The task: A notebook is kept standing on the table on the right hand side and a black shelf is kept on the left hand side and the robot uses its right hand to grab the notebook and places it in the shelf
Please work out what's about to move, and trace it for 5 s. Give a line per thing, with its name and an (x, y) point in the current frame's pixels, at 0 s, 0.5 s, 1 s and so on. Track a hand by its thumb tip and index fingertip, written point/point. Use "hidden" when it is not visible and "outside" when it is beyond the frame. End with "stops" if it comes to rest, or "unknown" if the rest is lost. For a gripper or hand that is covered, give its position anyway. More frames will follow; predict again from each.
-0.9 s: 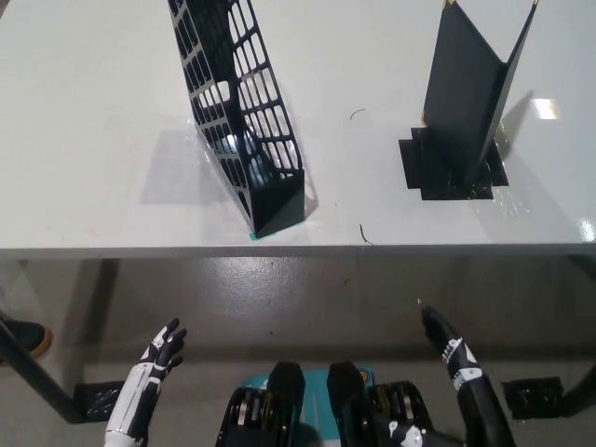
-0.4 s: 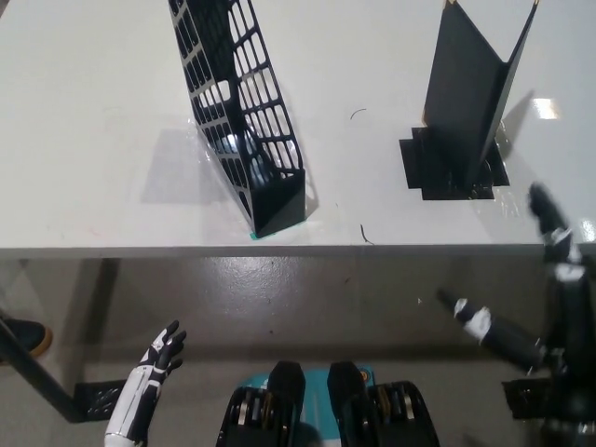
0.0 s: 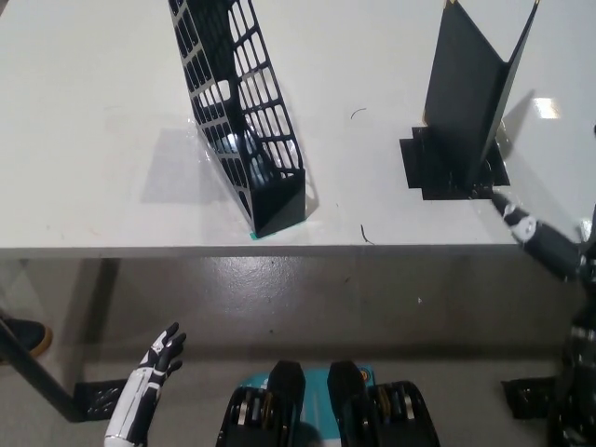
black notebook: (470, 90) (470, 90) (470, 90) (473, 89) (495, 88) (508, 48) (503, 11) (481, 11) hidden (263, 0) (263, 2)
left robot hand: (181, 363)/(177, 324) (182, 366)/(177, 327) (183, 370)/(178, 331) (183, 377)/(178, 337) (180, 382)/(174, 342) (180, 382)/(174, 342) (181, 385)/(175, 345) stops
right robot hand: (490, 193)/(594, 127) (495, 124)/(592, 76) (470, 86)/(572, 21) (440, 107)/(513, 65) (473, 100)/(527, 82) (492, 61)/(546, 58) (496, 0)/(562, 0) (470, 0)/(544, 0) outside (237, 0)/(309, 0) (241, 0)/(306, 0)

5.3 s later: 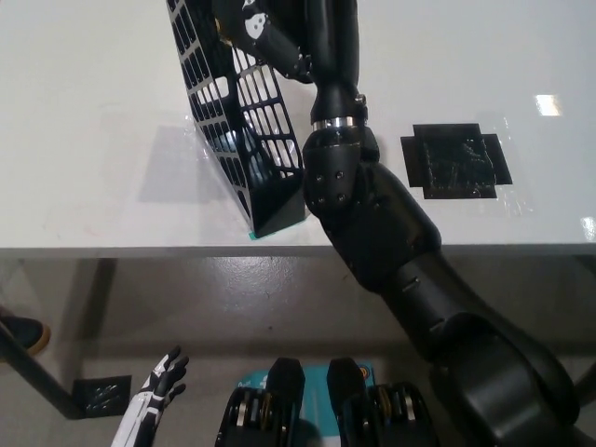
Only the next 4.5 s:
black notebook: (264, 4) (241, 31) (233, 55) (240, 92) (243, 109) stops
left robot hand: (184, 386)/(179, 347) (184, 386)/(179, 347) (184, 386)/(179, 347) (184, 391)/(179, 351) (184, 394)/(179, 354) (184, 395)/(179, 355) (184, 395)/(179, 355) (181, 387)/(177, 347) (179, 382)/(175, 343) (179, 375)/(174, 337)
right robot hand: (245, 0)/(304, 0) (217, 29)/(264, 0) (182, 56)/(244, 0) (177, 22)/(256, 0) outside outside (492, 144)/(594, 37) (441, 289)/(542, 171) (413, 354)/(489, 261) (404, 384)/(469, 301)

